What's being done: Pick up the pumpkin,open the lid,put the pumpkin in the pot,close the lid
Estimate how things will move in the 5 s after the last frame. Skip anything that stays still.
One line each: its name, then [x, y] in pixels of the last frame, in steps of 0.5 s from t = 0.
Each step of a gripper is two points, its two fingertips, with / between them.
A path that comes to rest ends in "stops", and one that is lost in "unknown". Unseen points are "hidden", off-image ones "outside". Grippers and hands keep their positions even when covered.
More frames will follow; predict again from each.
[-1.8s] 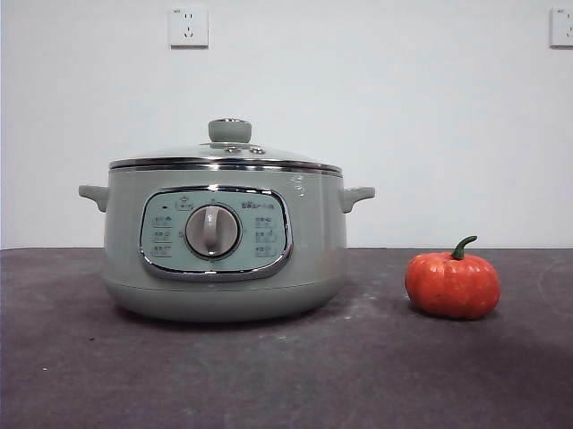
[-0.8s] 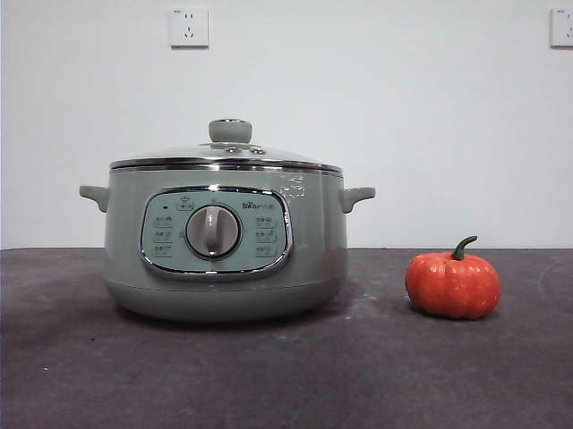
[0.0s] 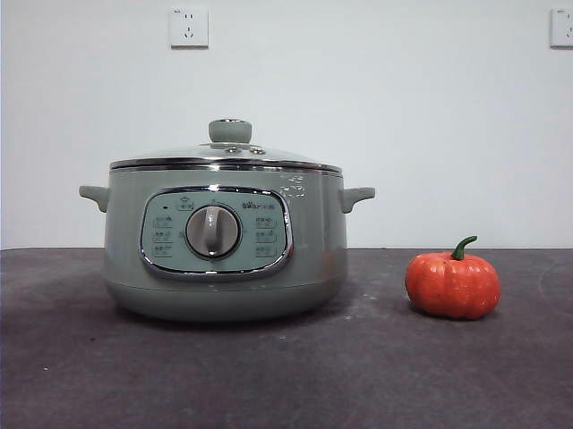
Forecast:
orange pumpkin: [453, 282] [453, 282] [453, 282] [453, 282] [461, 260] [483, 112] [504, 52] [504, 52] [505, 52] [486, 44] [445, 32]
glass lid with green knob: [227, 150] [227, 150] [227, 150] [227, 150] [227, 150] [227, 150] [227, 150] [227, 150] [227, 150] [206, 119] [167, 59]
left gripper: outside outside outside outside outside [84, 51]/[135, 22] [178, 113]/[232, 83] [206, 142]/[260, 125] [211, 141]/[257, 131] [191, 100]/[233, 96] [150, 27]/[197, 24]
right gripper: outside [502, 36]/[571, 46] [426, 207]/[503, 217] [408, 279]/[490, 275] [422, 264]/[497, 254] [442, 110]/[528, 111] [460, 47]/[556, 57] [460, 46]/[557, 56] [460, 46]/[557, 56] [443, 35]/[536, 50] [404, 14]/[491, 39]

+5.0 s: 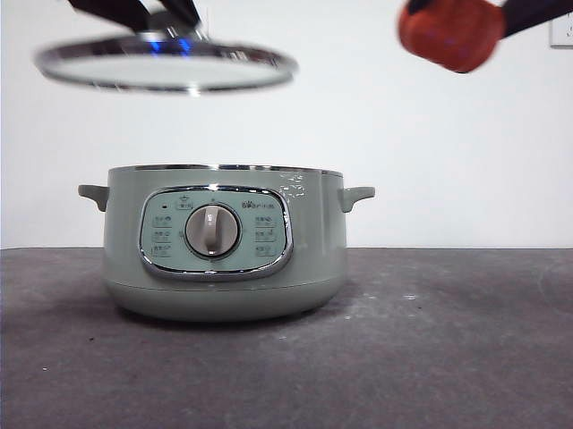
orange pumpkin: [451, 30] [297, 62] [244, 186] hidden hidden hidden hidden hidden hidden hidden hidden
glass lid with green knob: [167, 59] hidden hidden hidden hidden [182, 55] [226, 124] [226, 144] stops
left gripper: [150, 27]/[197, 24] outside outside outside outside [165, 22]/[214, 18] [211, 105]/[252, 99] [214, 130]/[254, 126] [214, 137]/[254, 133] [213, 137]/[255, 133] [206, 122]/[258, 108]
right gripper: [410, 13]/[498, 38] [263, 45]/[333, 75] [207, 182]/[271, 188] [202, 219]/[274, 223] [212, 151]/[281, 155] outside outside outside outside outside outside

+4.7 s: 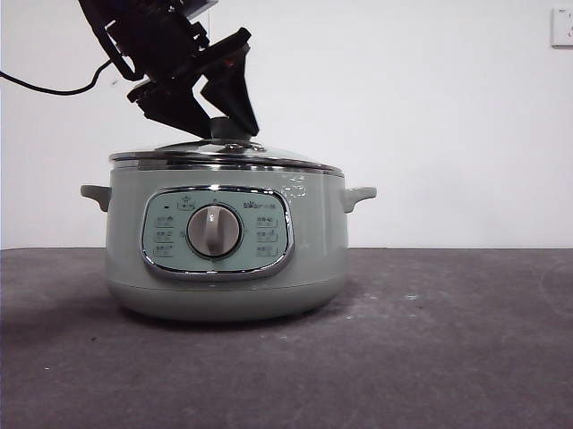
left gripper: [211, 138]/[257, 133] [204, 115]/[258, 97] [126, 34]/[181, 19] outside outside outside outside outside outside outside outside

